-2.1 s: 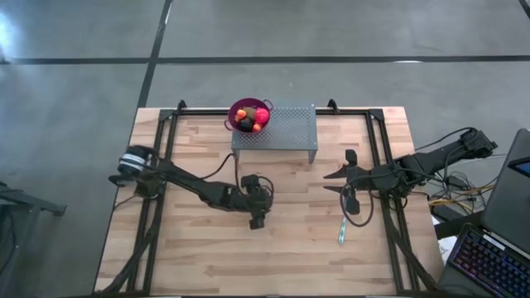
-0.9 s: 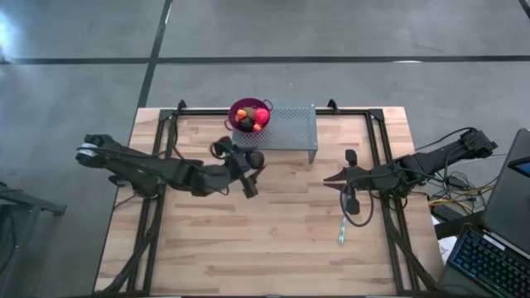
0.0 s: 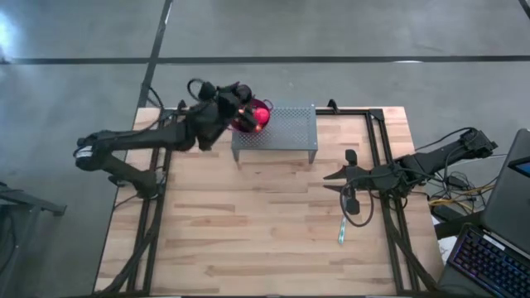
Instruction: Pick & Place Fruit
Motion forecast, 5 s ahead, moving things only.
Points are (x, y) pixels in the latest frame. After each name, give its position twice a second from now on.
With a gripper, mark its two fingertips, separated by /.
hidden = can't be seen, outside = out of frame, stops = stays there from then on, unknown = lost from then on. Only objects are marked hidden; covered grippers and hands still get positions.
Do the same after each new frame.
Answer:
dark round fruit: (243, 93) (243, 94) (243, 101) hidden hidden hidden hidden hidden (243, 111) stops
robot's left gripper: (239, 83)/(254, 94) (239, 86)/(252, 95) (242, 94)/(254, 104) (240, 103)/(252, 113) (241, 106)/(252, 116) (240, 106)/(253, 117) (242, 102)/(255, 114) (237, 98)/(250, 111) (243, 116)/(255, 132) (244, 147)/(254, 164) (244, 163)/(254, 178)

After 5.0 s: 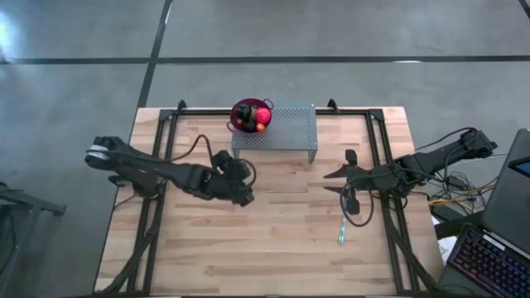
robot's left gripper: (244, 163)/(254, 178) (251, 182)/(257, 199) (241, 184)/(246, 201) stops
robot's right gripper: (324, 187)/(324, 178) (324, 188)/(324, 177) (324, 188)/(324, 176) (324, 187)/(324, 178) (324, 186)/(324, 179) (323, 184)/(323, 180) (307, 194)/(307, 191) (319, 199)/(321, 193) (337, 208)/(347, 201) (338, 223)/(350, 218) (337, 229)/(351, 223)

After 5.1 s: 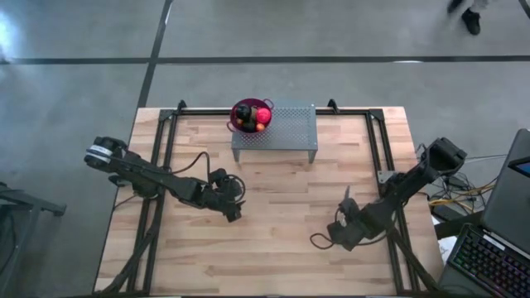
knife with teal handle: (344, 215) (344, 215) (344, 214) (344, 215) (343, 216) (342, 217) (343, 219) (344, 217) (340, 212) (332, 184) (323, 156)
robot's right gripper: (338, 229)/(352, 224) (342, 231)/(352, 227) (345, 232)/(352, 229) (349, 233)/(351, 232) (350, 233)/(351, 233) (353, 234)/(354, 234) (354, 236)/(355, 235) (354, 233)/(354, 232) (350, 230)/(351, 230) (342, 210)/(342, 210) (330, 174)/(330, 174)

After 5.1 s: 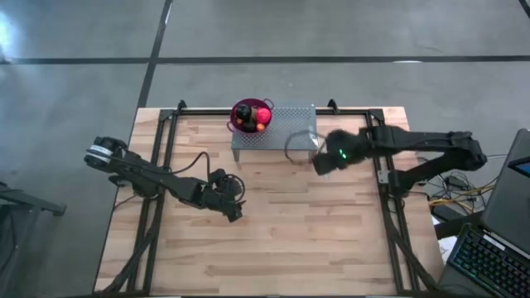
knife with teal handle: (321, 151) (308, 136) (296, 124) stops
robot's left gripper: (238, 185)/(245, 200) (238, 185)/(245, 200) (238, 185)/(245, 200) (238, 185)/(245, 200) (238, 185)/(245, 200) (238, 185)/(245, 200) (239, 185)/(246, 200) (238, 171)/(247, 185) (227, 154)/(234, 172) (216, 160)/(221, 177) (210, 162)/(214, 179)
robot's right gripper: (323, 167)/(324, 167) (303, 139)/(303, 139) (297, 139)/(298, 139) (298, 136)/(299, 136) (295, 138)/(296, 138) (293, 136)/(299, 136) (298, 112)/(303, 110) (321, 132)/(322, 132) (325, 162)/(325, 162) (337, 162)/(337, 162) (330, 171)/(330, 171)

